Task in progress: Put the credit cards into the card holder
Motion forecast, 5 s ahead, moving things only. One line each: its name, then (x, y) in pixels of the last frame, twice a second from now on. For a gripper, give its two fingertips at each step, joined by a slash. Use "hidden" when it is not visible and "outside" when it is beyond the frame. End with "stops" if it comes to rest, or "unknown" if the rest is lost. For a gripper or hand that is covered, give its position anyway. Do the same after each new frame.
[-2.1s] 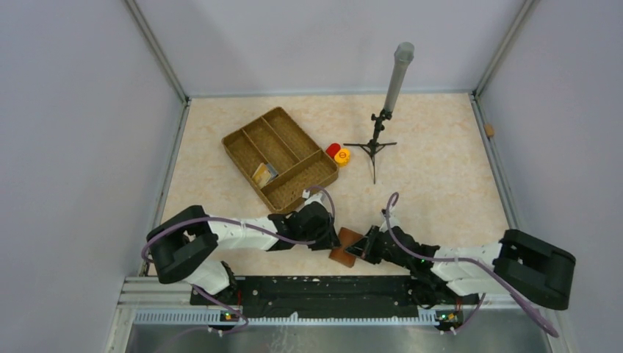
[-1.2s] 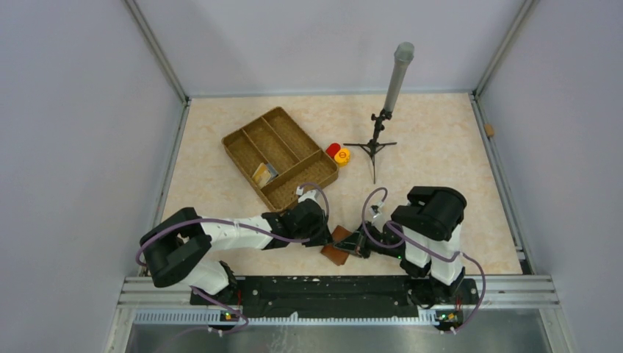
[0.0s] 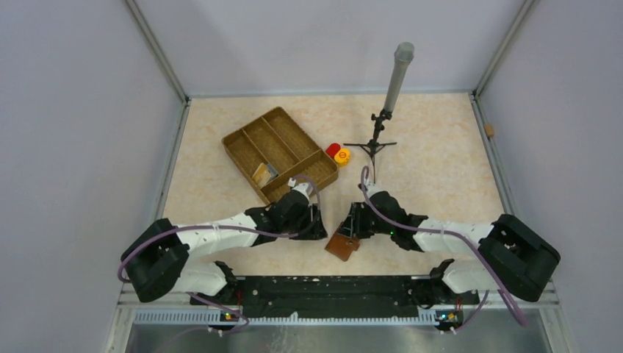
robot's left gripper: (311, 234)/(326, 234) (321, 233)/(338, 236) (324, 238)/(339, 242) (327, 241)/(339, 244) (325, 237)/(335, 239) (322, 230)/(330, 228) (323, 229)/(331, 227) (325, 228)/(333, 226) stops
robot's right gripper: (338, 230)/(343, 230) (350, 217)/(370, 214) (352, 232)/(367, 232) (350, 241)/(360, 242) (337, 215)/(348, 215) (337, 215)/(349, 213) (338, 230)/(348, 228) (343, 234)/(349, 233) stops

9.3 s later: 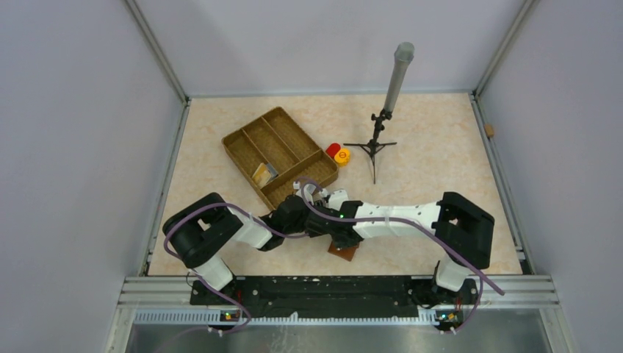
brown leather card holder: (346, 242) (345, 242) (345, 242) (345, 240) (347, 238) (361, 236) (369, 236) (367, 234) (361, 230) (356, 231) (356, 233)
robot's left gripper: (336, 229)/(342, 227) (336, 229)/(342, 227) (336, 229)/(342, 227) (335, 228)/(341, 226) (329, 230)/(338, 229) (327, 239)/(340, 239) (338, 239)/(349, 239) (349, 237)/(358, 237) (350, 237)/(357, 237) (338, 233)/(347, 232) (334, 232)/(343, 230)
robot's right gripper: (347, 242)/(347, 242) (347, 242)/(347, 242) (346, 242)/(346, 242) (342, 241)/(342, 241) (344, 237)/(346, 238) (349, 231)/(366, 232) (370, 233)/(389, 234) (370, 234)/(385, 236) (368, 229)/(370, 230) (363, 232)/(363, 232) (364, 230)/(364, 230)

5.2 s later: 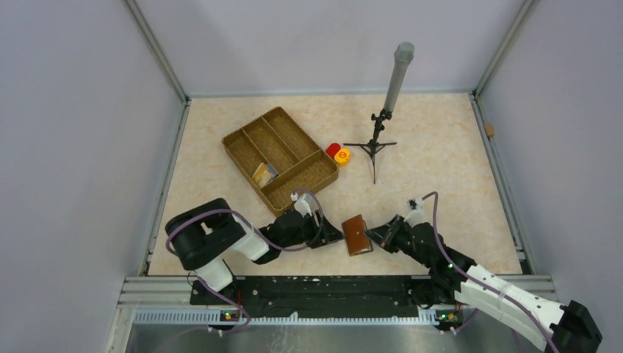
brown leather card holder: (357, 235) (359, 237) (358, 234) (356, 228) (352, 221) (347, 217) (345, 217) (342, 216) (337, 221) (335, 226) (332, 232)
robot's left gripper: (338, 238)/(345, 235) (349, 239)/(354, 236) (349, 237)/(351, 236) (352, 232)/(352, 232) (342, 222)/(342, 222) (338, 220)/(338, 220) (335, 219)/(336, 219) (324, 216)/(334, 219) (331, 225)/(336, 228) (336, 225)/(336, 225) (324, 241)/(325, 241)
robot's right gripper: (364, 232)/(364, 232) (371, 239)/(371, 239) (367, 235)/(367, 235) (362, 228)/(375, 232) (357, 231)/(370, 231) (349, 231)/(360, 231) (351, 231)/(351, 231) (352, 229)/(352, 229) (349, 236)/(349, 236) (348, 239)/(348, 238) (356, 240)/(362, 239)

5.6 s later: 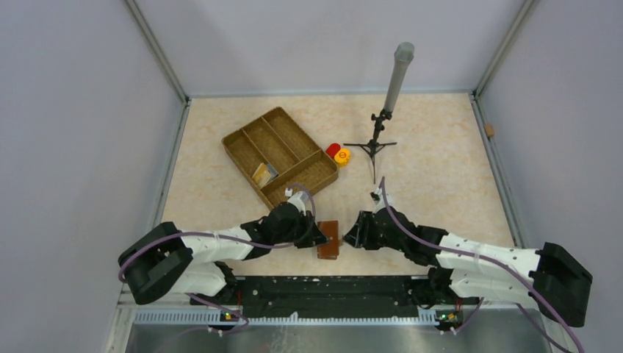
robot's right gripper: (344, 238)/(353, 238) (338, 233)/(345, 233) (341, 235)/(344, 235) (342, 235)/(342, 235) (341, 235)/(342, 235) (339, 238)/(339, 238) (337, 237)/(337, 237) (330, 234)/(330, 234) (333, 233)/(339, 233) (340, 237)/(343, 237) (342, 239)/(342, 239)

